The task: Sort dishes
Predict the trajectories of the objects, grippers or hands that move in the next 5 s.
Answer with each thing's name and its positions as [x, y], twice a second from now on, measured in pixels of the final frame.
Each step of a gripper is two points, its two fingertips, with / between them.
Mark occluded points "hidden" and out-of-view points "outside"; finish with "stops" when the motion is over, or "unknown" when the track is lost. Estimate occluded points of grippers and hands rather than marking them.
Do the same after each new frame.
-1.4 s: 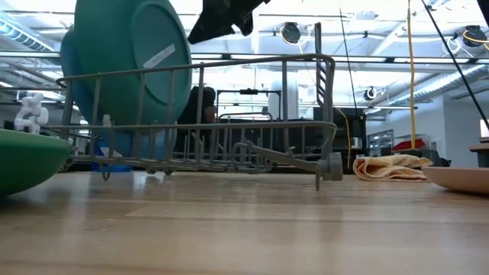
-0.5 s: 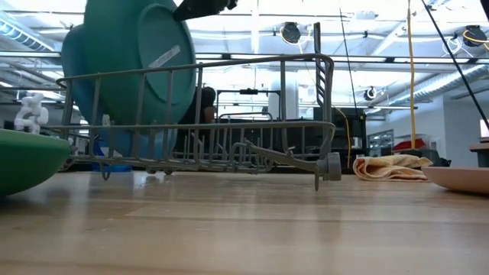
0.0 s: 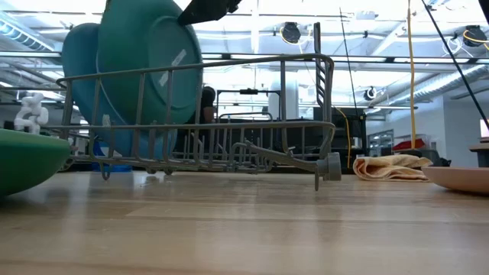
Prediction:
teal plate: [150, 64] [148, 65] [147, 66] [147, 69] [143, 70] [128, 55] [136, 59] [151, 69] [154, 73] [152, 75] [138, 89]
gray wire dish rack: [196, 116] [196, 116] [196, 116] [193, 116] [183, 115] stops
robot's left gripper: outside outside outside [166, 23]/outside [169, 5]/outside outside [162, 7]/outside [163, 15]/outside outside outside outside
robot's right gripper: [180, 22]/[187, 19] [183, 29]/[190, 26] [184, 33]/[190, 30] [184, 35]/[190, 31] [187, 39]/[192, 35] [188, 40]/[193, 36] [187, 40]/[193, 36] [188, 40]/[193, 37] [186, 39]/[191, 36] [182, 33]/[188, 31] [165, 63]/[172, 59]

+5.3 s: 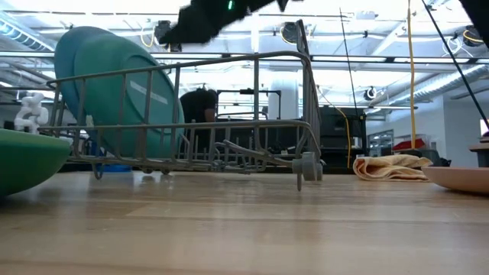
light green plate: [0, 154] [0, 154] [0, 154] [0, 154] [0, 154] [0, 154] [11, 156] [20, 156] stops
dark green plate: [0, 167] [0, 167] [0, 167] [0, 167] [0, 167] [0, 167] [10, 170] [18, 172] stops
robot's right gripper: [159, 37]/[164, 33] outside outside outside outside outside outside outside outside outside outside

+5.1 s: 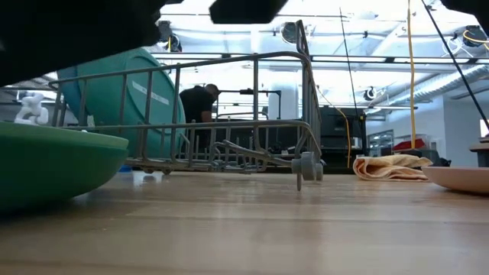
light green plate: [23, 155] [21, 154] [22, 103] [23, 102] [24, 135] [24, 157] [27, 141] [38, 141] [62, 82] [86, 23] [155, 0]
dark green plate: [21, 172] [19, 171] [17, 121] [18, 121] [21, 155] [21, 176] [23, 172] [34, 172] [32, 172] stops

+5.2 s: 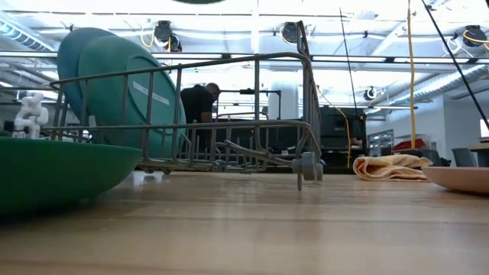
light green plate: [195, 0] [191, 0] [170, 0] [164, 15] [171, 37] [168, 55] [160, 70] [159, 76] [158, 81] [158, 86] [153, 77]
robot's left gripper: outside outside outside outside outside outside [186, 13]/[186, 11] [187, 18]/[188, 17] [182, 24]/[183, 23] [179, 33]/[187, 20] [178, 15]/outside

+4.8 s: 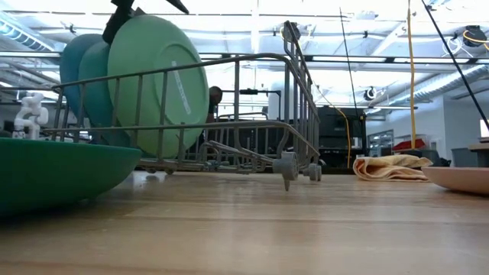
light green plate: [158, 86] [144, 63] [146, 72] [150, 79] [156, 84] [159, 89] [161, 94] [159, 97] [151, 101] stops
robot's left gripper: [177, 29]/[188, 9] [172, 5]/outside [170, 25]/[181, 7] [172, 22]/[183, 4] [178, 29]/[189, 11] [175, 25]/[185, 3] [164, 6]/outside outside outside outside outside
robot's right gripper: outside outside outside outside outside outside outside [165, 38]/[171, 33] [147, 36]/[151, 34] outside outside

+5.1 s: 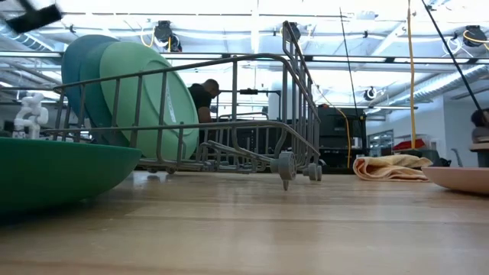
dark green plate: [29, 173] [29, 173] [15, 161] [36, 102] [57, 43] [107, 11] [167, 2] [194, 13] [199, 41] [200, 68] [201, 78]
robot's left gripper: outside outside outside outside outside outside outside outside outside [205, 1]/[205, 1] [205, 14]/[205, 14]

